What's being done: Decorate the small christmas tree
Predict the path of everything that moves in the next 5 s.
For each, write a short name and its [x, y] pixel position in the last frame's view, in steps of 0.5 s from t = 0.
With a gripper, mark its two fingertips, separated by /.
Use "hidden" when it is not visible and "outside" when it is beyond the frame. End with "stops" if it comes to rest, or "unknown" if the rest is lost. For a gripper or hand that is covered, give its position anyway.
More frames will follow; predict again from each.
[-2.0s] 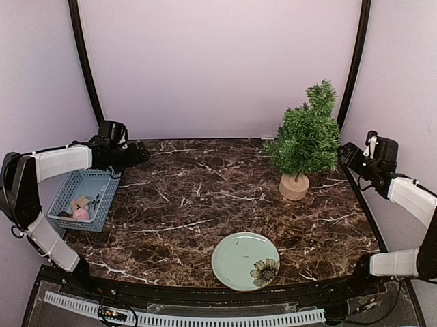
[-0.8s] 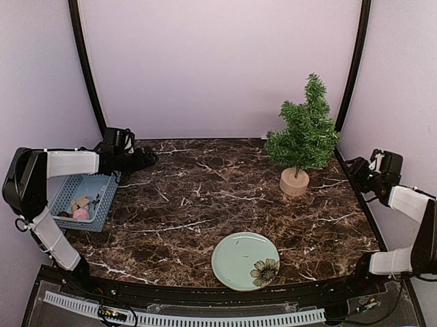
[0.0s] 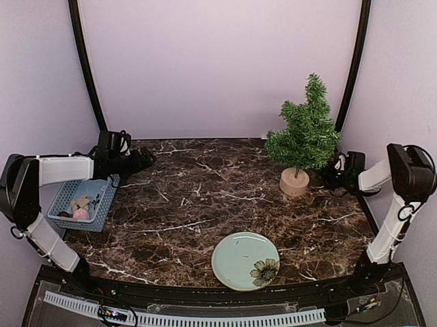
small green christmas tree: [302, 136] [288, 138] [263, 139] [247, 141] [240, 143] [231, 147] stops
blue plastic basket: [85, 196] [85, 196] [85, 196] [85, 196] [88, 195] [107, 194] [128, 189] stops
thin wire string lights: [101, 193] [101, 193] [101, 193] [101, 193] [103, 192] [119, 189] [137, 183] [137, 183] [137, 183] [137, 180] [138, 157]
robot's left gripper: [137, 169]/[156, 159] [130, 174]/[149, 162] [113, 178]/[133, 162] [89, 193]/[106, 174] [100, 193]/[113, 179] [131, 186]/[144, 176] [150, 177]/[163, 169] [108, 151]/[128, 139] [107, 182]/[121, 174] [113, 180]/[116, 179] [109, 157]/[109, 157]
robot's right gripper: [311, 167]/[316, 175] [291, 173]/[296, 179] [264, 172]/[268, 178] [246, 171]/[250, 177] [244, 172]/[248, 178] [237, 180]/[240, 185] [237, 182]/[241, 188] [242, 173]/[247, 181] [255, 165]/[260, 174] [264, 155]/[270, 163] [270, 143]/[278, 150]

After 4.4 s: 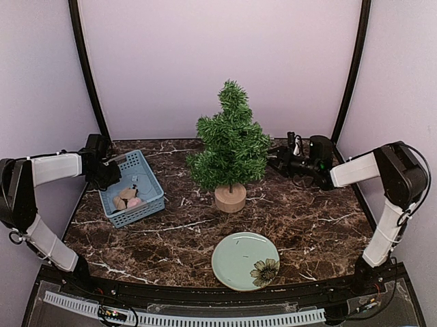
thin wire string lights: [137, 183] [138, 160] [139, 137] [143, 121] [150, 115] [158, 110] [161, 105] [164, 104] [170, 103] [173, 102] [175, 102]
robot's left gripper: [113, 181]/[117, 179] [109, 163]/[109, 163] [118, 130]/[118, 130] [118, 99]/[118, 99] [123, 87]/[123, 87] [128, 77]/[128, 77] [132, 75]/[132, 75] [137, 72]/[137, 72] [143, 70]/[143, 70] stops
robot's right gripper: [263, 154]/[269, 163] [269, 146]/[277, 153] [275, 126]/[284, 130] [266, 106]/[272, 104] [236, 112]/[240, 106] [204, 128]/[211, 117] [202, 115]/[209, 105] [196, 118]/[202, 110] [196, 114]/[201, 107] [199, 124]/[206, 116] [204, 119]/[209, 109]

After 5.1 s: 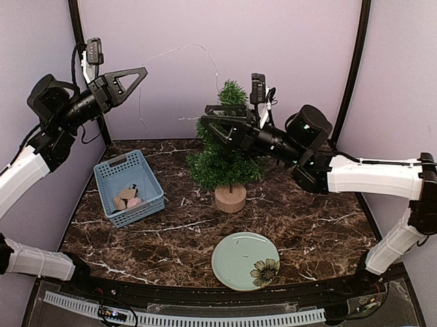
thin wire string lights: [175, 102] [175, 101] [177, 101] [193, 104] [208, 112] [208, 123] [207, 126] [205, 128] [205, 129] stops
robot's left gripper: [145, 71]/[145, 71] [146, 69]/[146, 69] [148, 72]/[148, 72] [175, 75]/[175, 75] [194, 83]/[194, 83] [199, 97]/[199, 97] [201, 101]/[201, 101] [203, 103]/[203, 103] [202, 105]/[202, 105] stops
robot's right gripper: [202, 120]/[206, 110] [195, 116]/[198, 111] [200, 110]/[201, 110] [244, 83]/[244, 83] [267, 95]/[267, 95] [262, 111]/[263, 111] [255, 118]/[255, 119] [240, 124]/[240, 124] [241, 124]/[241, 124] [254, 130]/[254, 130] [238, 133]/[238, 134]

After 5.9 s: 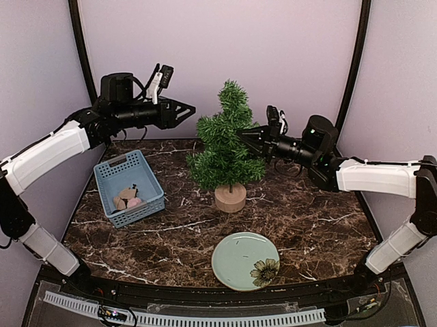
thin wire string lights: [200, 137] [202, 139] [204, 141] [204, 143] [204, 144] [203, 144] [202, 145] [202, 146] [202, 147] [198, 148] [194, 151]
robot's left gripper: [187, 107]/[195, 110] [209, 108]/[213, 115] [223, 118]/[226, 125] [229, 125]/[231, 130] [230, 133]/[230, 133] [223, 129]/[223, 129] [219, 134]/[219, 134] [224, 144]/[224, 144] [221, 138]/[224, 144] [190, 126]/[198, 136] [134, 160]/[149, 161]
robot's right gripper: [237, 133]/[237, 134] [236, 134]/[236, 134] [236, 134]/[236, 135] [236, 134]/[236, 135] [237, 134]/[237, 134] [239, 129]/[238, 136] [245, 125]/[244, 132] [247, 126]/[247, 132] [248, 126]/[248, 132] [253, 125]/[253, 131] [260, 126]/[261, 131]

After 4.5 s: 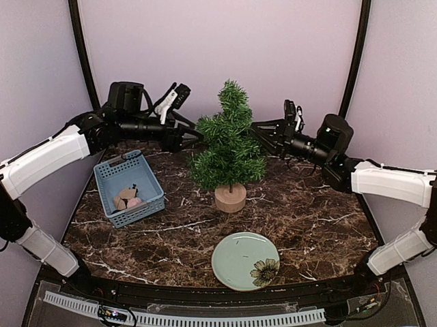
thin wire string lights: [198, 148] [194, 151] [194, 151] [194, 151] [194, 151] [194, 151] [194, 151] [193, 139] [191, 127] [192, 125] [191, 122]
robot's left gripper: [194, 126]/[202, 137] [135, 156]/[150, 158] [123, 191]/[144, 195] [131, 195]/[150, 204] [132, 195]/[145, 208] [135, 194]/[144, 204] [142, 198]/[145, 202] [142, 186]/[143, 186] [151, 157]/[151, 157] [168, 153]/[168, 153] [173, 137]/[173, 137]
robot's right gripper: [253, 125]/[252, 131] [259, 126]/[260, 131] [263, 129]/[265, 134] [268, 129]/[270, 134] [270, 130]/[271, 135] [271, 128]/[271, 132] [273, 128]/[273, 133] [274, 127]/[274, 131] [264, 132]/[266, 134] [233, 156]/[236, 150] [195, 174]/[200, 166]

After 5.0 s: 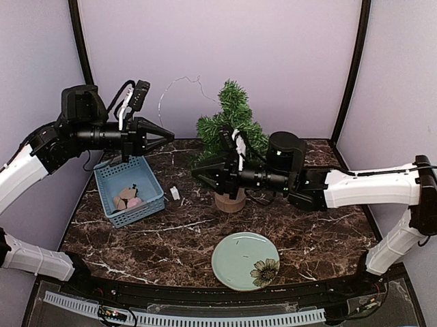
thin wire string lights: [190, 122] [193, 119] [193, 118] [191, 116] [196, 112] [188, 132] [190, 141] [195, 149] [200, 157] [205, 166] [216, 174]
robot's left gripper: [173, 137]/[173, 137] [177, 137]/[177, 137] [177, 136]/[177, 136] [177, 131]/[177, 131] [170, 142]/[173, 151] [141, 103]/[154, 111] [150, 83]/[164, 84] [164, 99]/[175, 101] [150, 113]/[162, 121] [168, 124]/[173, 143] [196, 155]/[196, 168]
robot's right gripper: [193, 174]/[197, 166] [179, 169]/[184, 162] [176, 170]/[180, 164] [176, 173]/[176, 172] [185, 168]/[185, 168] [190, 193]/[190, 192] [195, 208]/[195, 207] [209, 212]/[210, 212] [218, 217]/[218, 217] [233, 234]/[233, 233] [259, 230]/[259, 230]

